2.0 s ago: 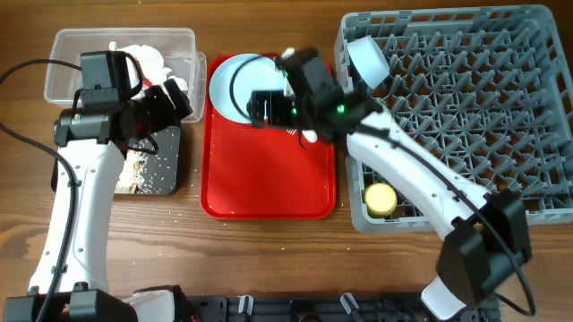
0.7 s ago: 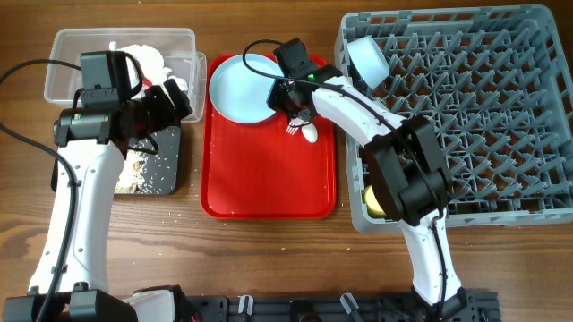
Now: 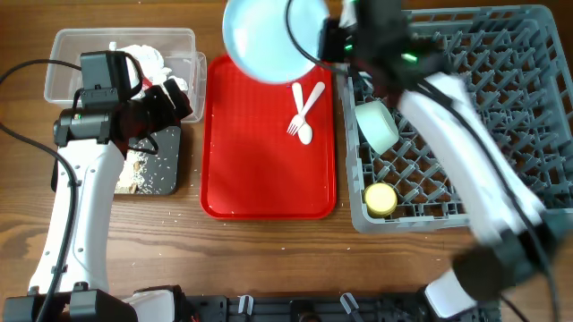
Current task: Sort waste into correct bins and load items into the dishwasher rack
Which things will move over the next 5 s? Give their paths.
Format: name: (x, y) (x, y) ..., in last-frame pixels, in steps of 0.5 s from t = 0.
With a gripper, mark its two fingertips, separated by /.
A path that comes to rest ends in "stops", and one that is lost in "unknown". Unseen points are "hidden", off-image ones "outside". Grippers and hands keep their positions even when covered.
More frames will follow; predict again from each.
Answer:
light blue plate: (275, 32) hidden (424, 38) (421, 45) stops
white plastic fork: (305, 109) (305, 109) (305, 109) (305, 109) (305, 109) (307, 110) (310, 110) (312, 109) (305, 93) (306, 83) (335, 83)
robot's right gripper: (328, 28)/(329, 28) (482, 14)/(482, 14) (449, 35)/(452, 35) (392, 43)/(439, 36) (304, 40)/(336, 38) (290, 112)/(317, 111) (304, 120)/(314, 118) (313, 115)/(315, 115) (307, 107)/(309, 107) (307, 96)/(309, 95) (372, 93)/(375, 93)

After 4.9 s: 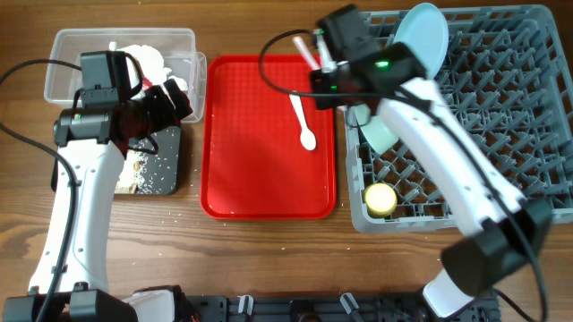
white plastic fork: (321, 72) (392, 127) (416, 143) stops
white plastic spoon: (303, 121) (303, 121) (303, 121) (303, 121) (303, 121) (305, 121) (341, 127) (376, 134) (405, 139) stops
robot's right gripper: (330, 89)/(333, 88) (430, 135)/(434, 136) (395, 86)/(424, 89) (289, 102)/(311, 95) (299, 127)/(315, 123) (306, 125)/(308, 125) (344, 82)/(347, 82) (433, 124)/(437, 124) (409, 123)/(437, 126) (431, 111)/(490, 116) (431, 105)/(486, 107)

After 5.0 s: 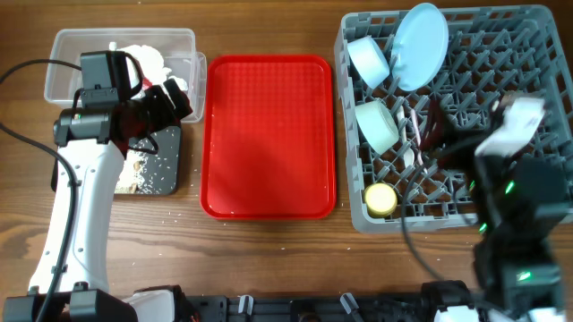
robot's left gripper: (147, 121)/(187, 99) (147, 121)/(187, 99) (147, 121)/(187, 99) (145, 126)/(186, 105) (132, 138)/(178, 132) (137, 160)/(181, 157) (132, 163)/(176, 159) (144, 174)/(185, 167) stops
robot's right gripper: (431, 105)/(486, 107) (409, 164)/(455, 164) stops

